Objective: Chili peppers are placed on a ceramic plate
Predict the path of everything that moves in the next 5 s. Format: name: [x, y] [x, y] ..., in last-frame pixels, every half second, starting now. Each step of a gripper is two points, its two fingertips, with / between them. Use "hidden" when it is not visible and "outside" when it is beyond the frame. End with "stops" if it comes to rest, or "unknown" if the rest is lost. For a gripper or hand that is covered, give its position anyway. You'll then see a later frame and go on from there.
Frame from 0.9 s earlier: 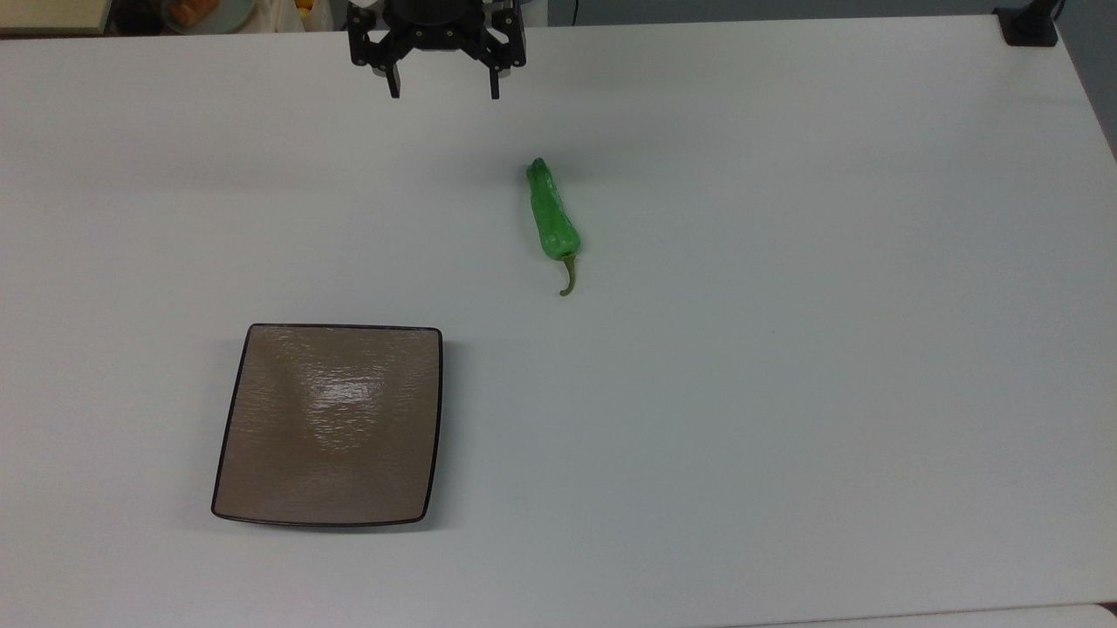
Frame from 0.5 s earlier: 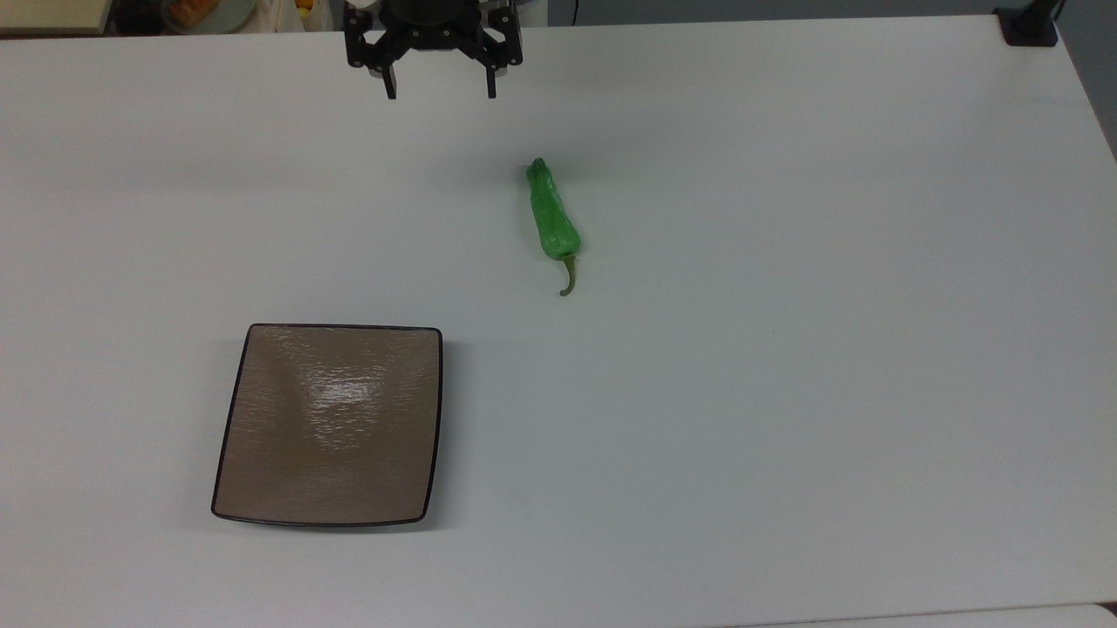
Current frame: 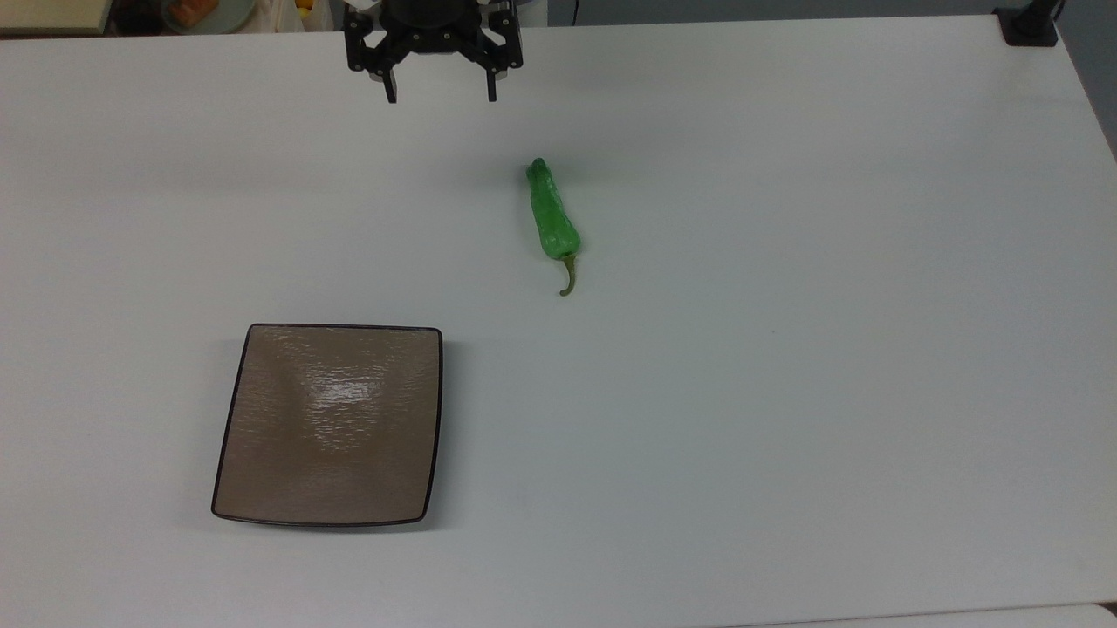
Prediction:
green chili pepper: [553, 218] [553, 218] [553, 218] [553, 218] [553, 218] [553, 218] [555, 217] [557, 217] [563, 225] [565, 241] [528, 272]
gripper: [397, 98]/[487, 96] [410, 105]/[497, 99] [443, 135]/[524, 125] [477, 166]/[550, 152] [508, 206]/[578, 190] [517, 219]/[585, 203] [524, 228]/[584, 213] [542, 227]/[569, 221] [546, 235]/[573, 228] [547, 252]/[578, 244] [518, 287]/[546, 273]

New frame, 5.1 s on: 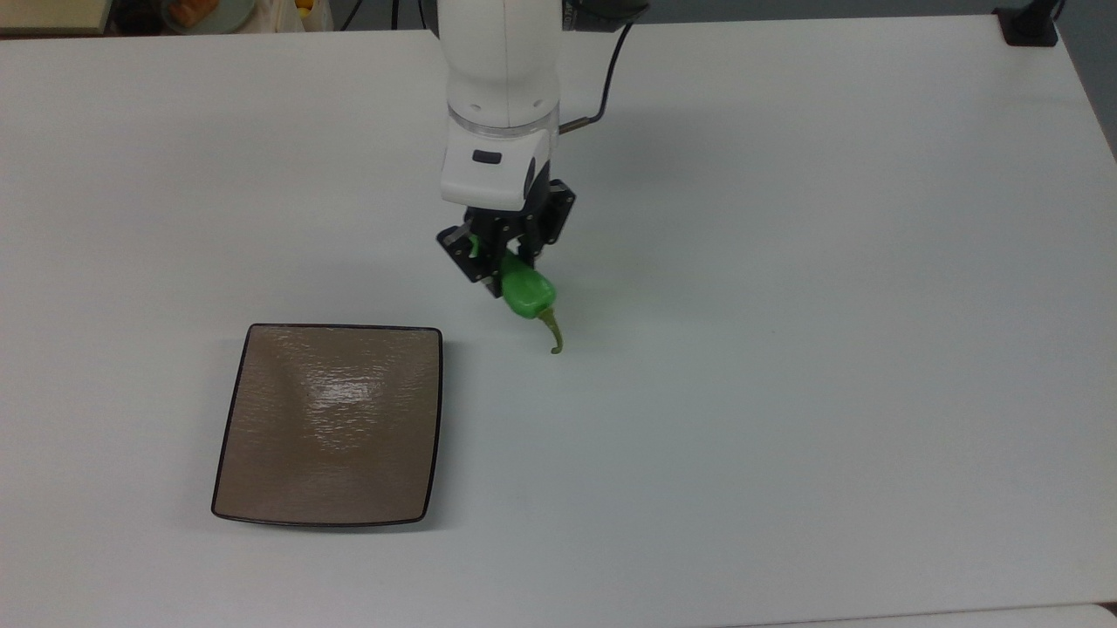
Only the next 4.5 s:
green chili pepper: [515, 281] [459, 345] [417, 398] [356, 429] [330, 437] stops
gripper: [496, 291]/[524, 277] [438, 354]/[467, 342] [400, 418]/[430, 406] [361, 429]/[426, 405] [353, 427]/[432, 399] [352, 414]/[435, 390] [394, 322]/[479, 298] [446, 223]/[532, 209] [418, 153]/[507, 153] [397, 111]/[485, 115]

